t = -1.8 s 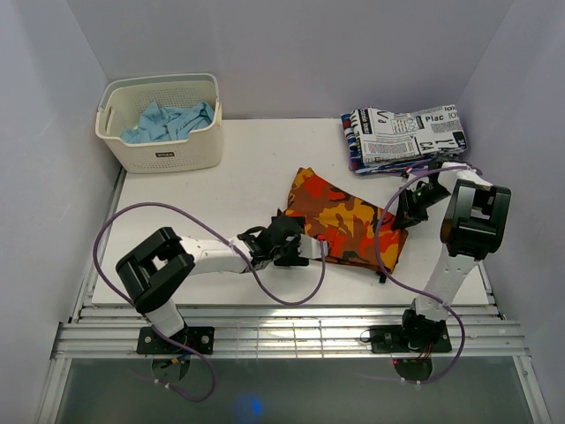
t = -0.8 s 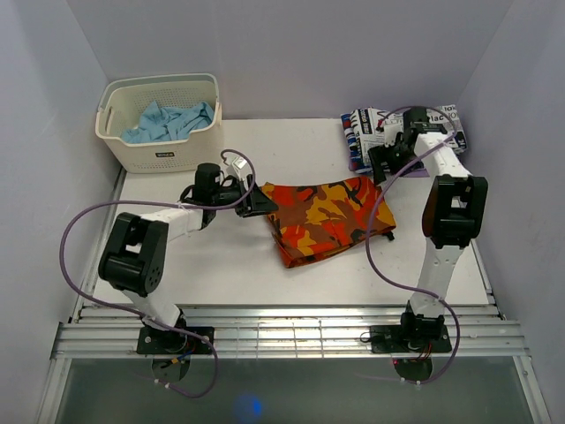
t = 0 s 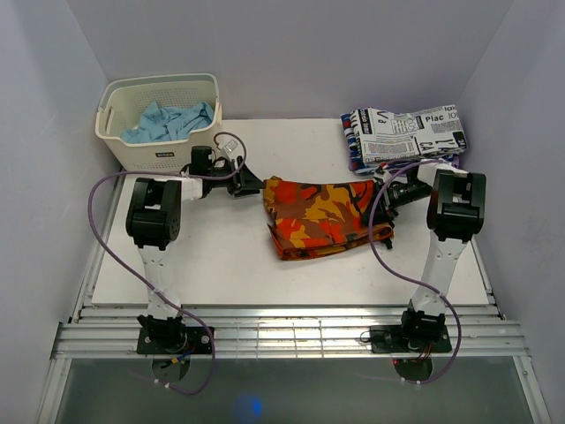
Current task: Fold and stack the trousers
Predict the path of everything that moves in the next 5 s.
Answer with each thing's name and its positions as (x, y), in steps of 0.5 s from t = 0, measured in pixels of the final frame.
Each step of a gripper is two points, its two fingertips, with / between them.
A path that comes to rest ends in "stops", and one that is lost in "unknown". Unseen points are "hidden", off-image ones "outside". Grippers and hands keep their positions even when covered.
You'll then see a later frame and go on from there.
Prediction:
orange camouflage trousers: (326, 217) (326, 217) (328, 213) (328, 213) (327, 211) (323, 207) (322, 207) (322, 207) (321, 206) stops
robot's left gripper: (261, 191)/(266, 186) (285, 235)/(288, 231) (279, 222)/(287, 218) (307, 194)/(320, 211) (322, 212)/(330, 238) (359, 225)/(360, 254) (357, 224)/(359, 237) (356, 229)/(356, 232) (355, 228)/(356, 231) (353, 225)/(354, 229) (350, 220)/(355, 236)
robot's right gripper: (360, 221)/(364, 224) (361, 227)/(366, 230) (370, 216)/(382, 219) (381, 233)/(398, 241) (379, 233)/(380, 234) (374, 222)/(375, 223) (372, 223)/(373, 224) (377, 219)/(390, 232) (370, 221)/(383, 234) (367, 217)/(378, 232) (364, 222)/(365, 222)

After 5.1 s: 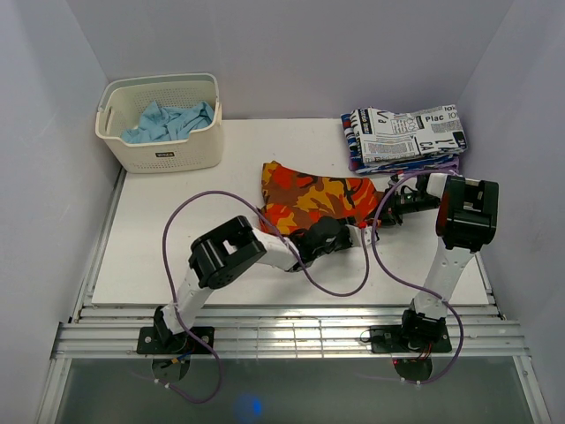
orange camouflage trousers: (317, 205) (319, 207) (319, 207) (319, 207) (318, 194) (342, 150) (386, 102) (399, 114) (404, 122) (407, 125) (408, 125)
robot's left gripper: (351, 221)/(355, 233) (289, 179)/(306, 194) (251, 234)/(266, 228) (266, 229)/(274, 227) (270, 221)/(270, 221) (302, 174)/(302, 174) (348, 128)/(348, 128) (360, 146)/(360, 146) (344, 137)/(358, 150) (286, 114)/(309, 124) (209, 169)/(231, 169)
robot's right gripper: (364, 222)/(365, 223) (366, 220)/(367, 221) (367, 223)/(368, 224) (366, 222)/(367, 223) (364, 205)/(365, 205) (382, 151)/(383, 150) (455, 108)/(457, 108) (460, 123)/(462, 123) (455, 132)/(477, 129) (450, 124)/(480, 121) (421, 130)/(450, 120)

